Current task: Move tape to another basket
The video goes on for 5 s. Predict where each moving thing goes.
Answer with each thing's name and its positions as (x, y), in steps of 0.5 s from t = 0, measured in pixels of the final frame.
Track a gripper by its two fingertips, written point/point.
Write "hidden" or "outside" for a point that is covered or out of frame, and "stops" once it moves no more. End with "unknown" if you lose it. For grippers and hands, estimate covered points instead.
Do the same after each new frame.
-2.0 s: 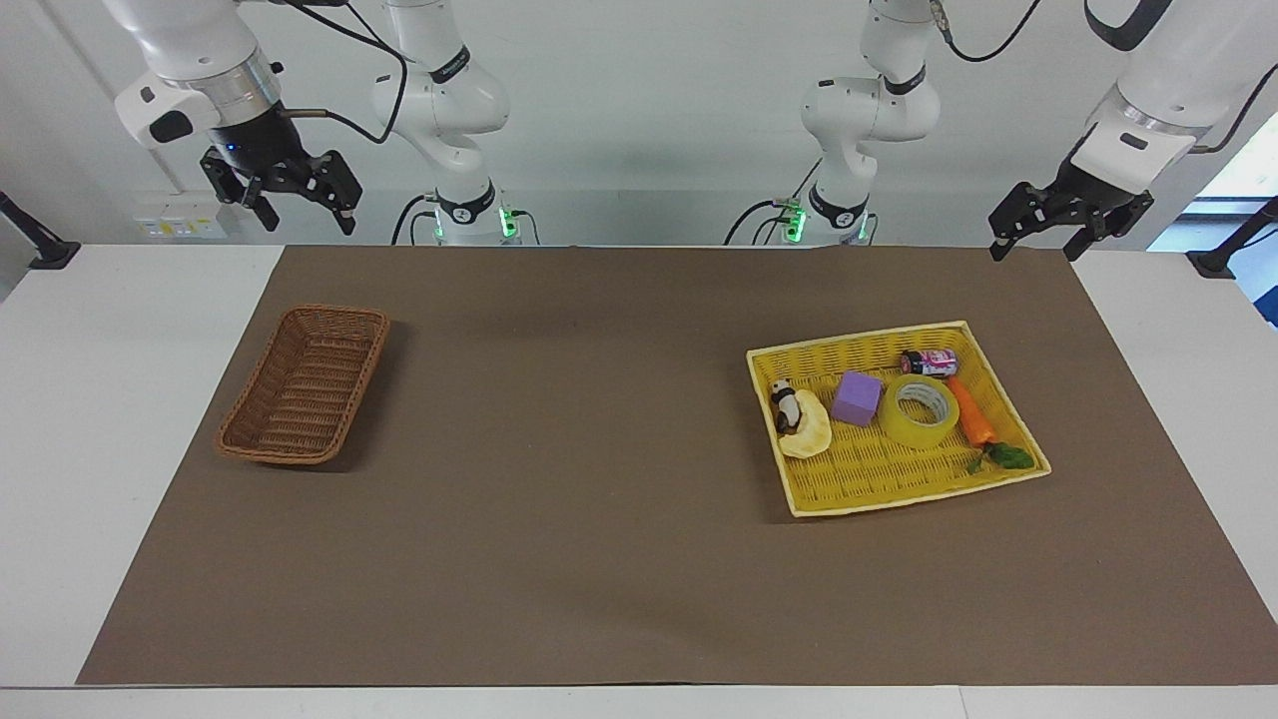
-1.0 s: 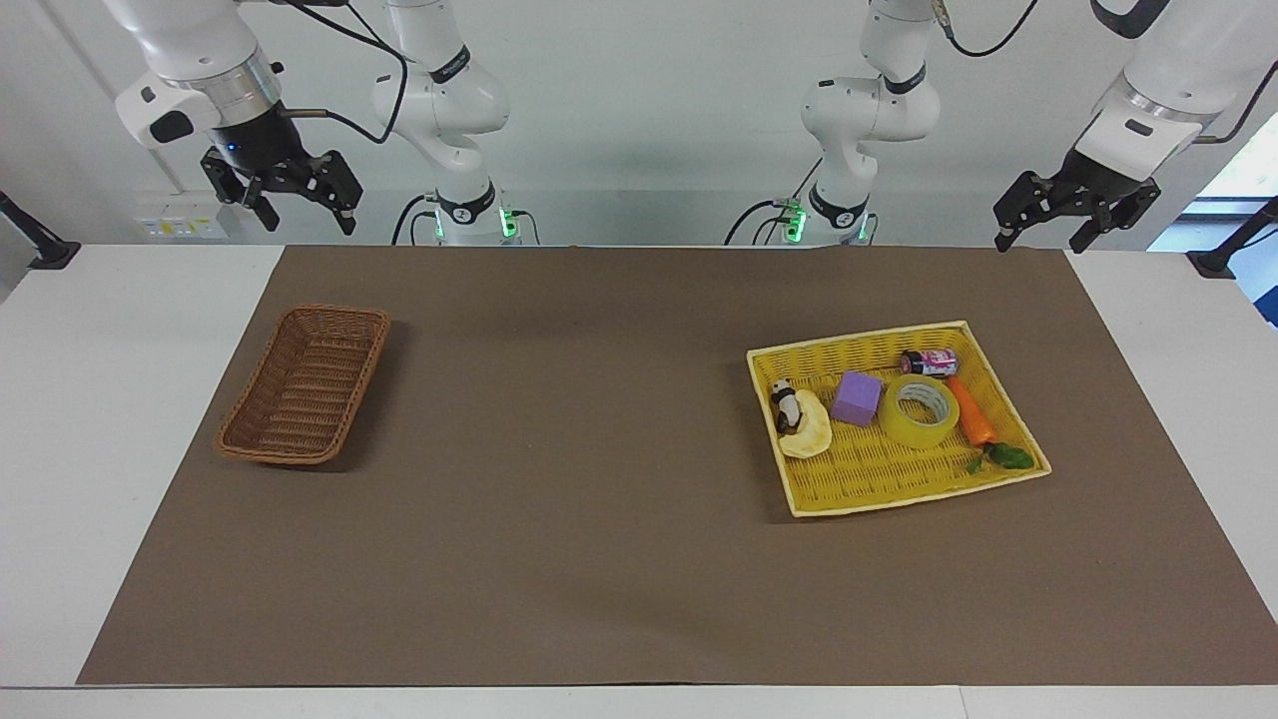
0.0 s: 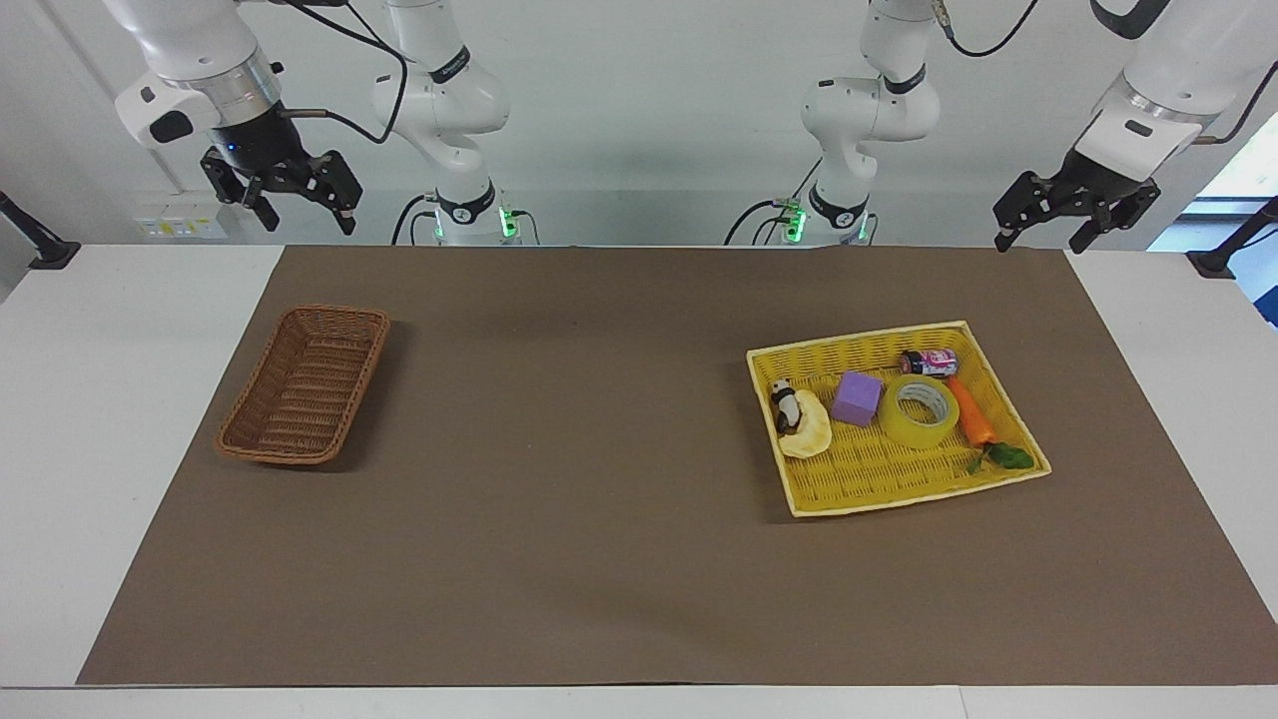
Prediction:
yellow tape roll: (919, 411) (919, 411) (919, 411) (919, 411) (919, 411) (919, 411) (919, 411) (921, 413) (926, 413) (935, 412) (954, 402)
robot's left gripper: (1003, 246)/(1072, 247) (1000, 244)/(1069, 245) (997, 250)/(1065, 251) (986, 283)/(1052, 284) (972, 328)/(1035, 329) (962, 379)/(1021, 379) (937, 409)/(992, 410) (938, 417)/(967, 417) (951, 415)/(963, 415) (969, 408)/(982, 408) (990, 383)/(1003, 382)

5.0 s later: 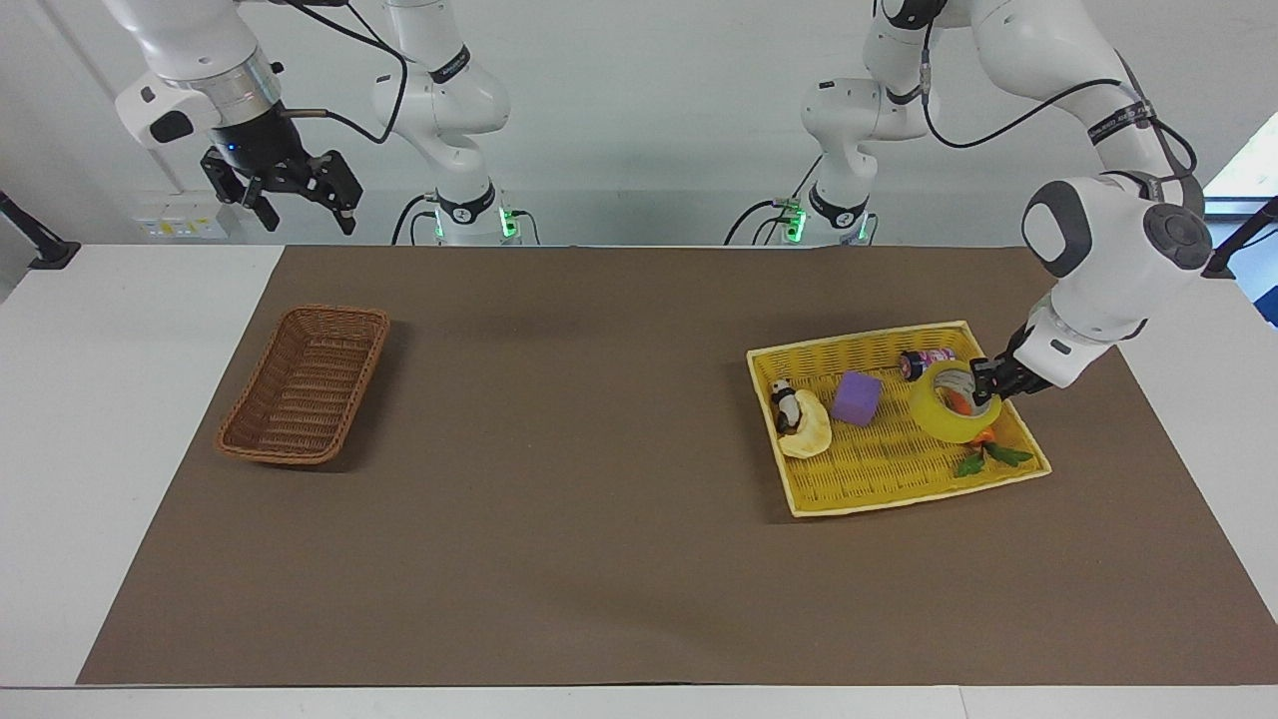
yellow tape roll: (955, 401) (947, 359) (831, 351) (744, 340) (633, 323) (561, 309) (537, 296) (516, 292) (513, 292) (501, 294) (439, 313)
robot's left gripper: (990, 382)/(1003, 381) (946, 358)/(959, 357) (838, 349)/(851, 349) (721, 333)/(734, 334) (624, 321)/(636, 322) (578, 312)/(589, 314) (559, 300)/(571, 303) (537, 296)/(549, 300) (533, 296)/(546, 299) (532, 270)/(584, 283) (656, 308)/(705, 307)
robot's right gripper: (276, 225)/(348, 228) (276, 225)/(348, 228) (292, 254)/(363, 250) (420, 323)/(478, 316) (495, 328)/(541, 323) (491, 318)/(533, 303) (483, 302)/(522, 284) (486, 298)/(523, 280) (504, 295)/(515, 289) (503, 297)/(505, 296) (438, 317)/(438, 317)

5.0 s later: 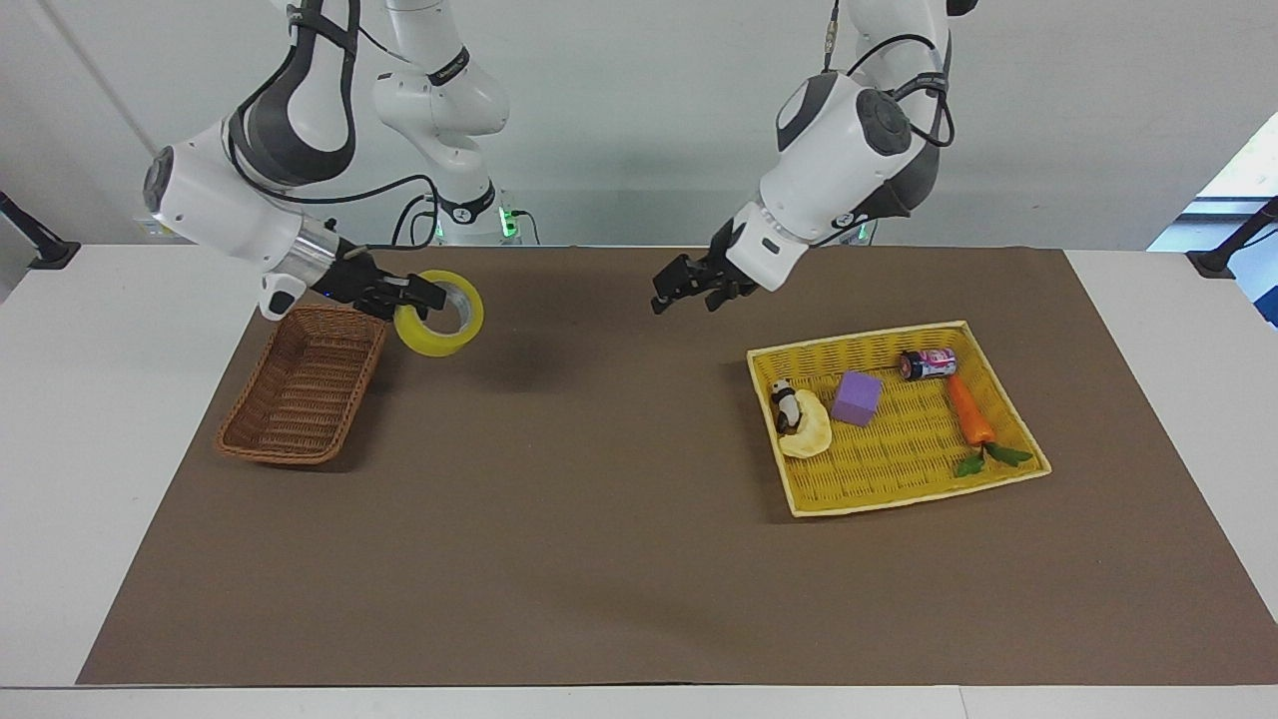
yellow tape roll: (437, 314) (335, 358) (310, 382) (311, 385) (307, 385) (307, 386) (303, 390) stops
robot's left gripper: (659, 310)/(708, 308) (799, 355)/(851, 351) (943, 334)/(1004, 337) (988, 288)/(1058, 290) stops
robot's right gripper: (435, 318)/(435, 318) (335, 361)/(335, 361) (309, 385)/(309, 385) (310, 388)/(310, 388) (302, 385)/(317, 386) (269, 386)/(305, 385) (234, 394)/(287, 389) (256, 380)/(318, 378) (296, 290)/(362, 296) (299, 217)/(368, 223) (328, 236)/(396, 244)

